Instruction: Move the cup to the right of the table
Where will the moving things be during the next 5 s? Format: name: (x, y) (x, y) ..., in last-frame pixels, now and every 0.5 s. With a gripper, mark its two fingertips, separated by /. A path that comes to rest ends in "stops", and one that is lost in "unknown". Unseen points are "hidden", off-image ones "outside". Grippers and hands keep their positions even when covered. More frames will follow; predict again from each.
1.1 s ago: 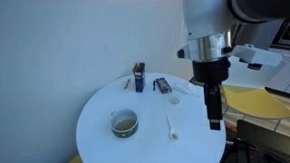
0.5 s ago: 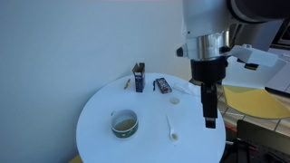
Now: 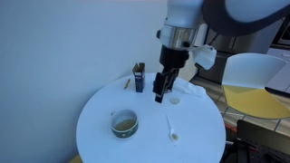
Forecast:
green and white cup: (124, 124) (124, 124) (124, 124) (124, 124) (124, 124) (125, 124) (131, 122) (143, 115) (155, 108) (161, 104) (162, 104)
gripper: (167, 89)/(158, 101) (147, 92)/(137, 104) (143, 102)/(132, 114) (139, 106)/(128, 117) (139, 111)/(131, 119) (136, 116)/(135, 117) (136, 115)/(135, 116) (144, 105)/(142, 106) (162, 100)/(161, 101) (172, 99)/(171, 99) (171, 99)/(170, 100)

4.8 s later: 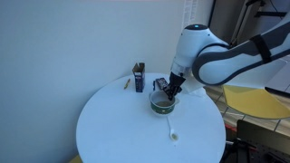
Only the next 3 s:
green and white cup: (162, 103) (162, 105) (161, 106) (158, 105) (155, 104) (154, 104) (153, 103)
gripper: (171, 99)/(170, 99) (171, 100)/(169, 101) (170, 102)/(169, 102) (168, 100)/(167, 101) (164, 100)/(162, 100) (162, 93)/(155, 95) (182, 83)/(167, 89)

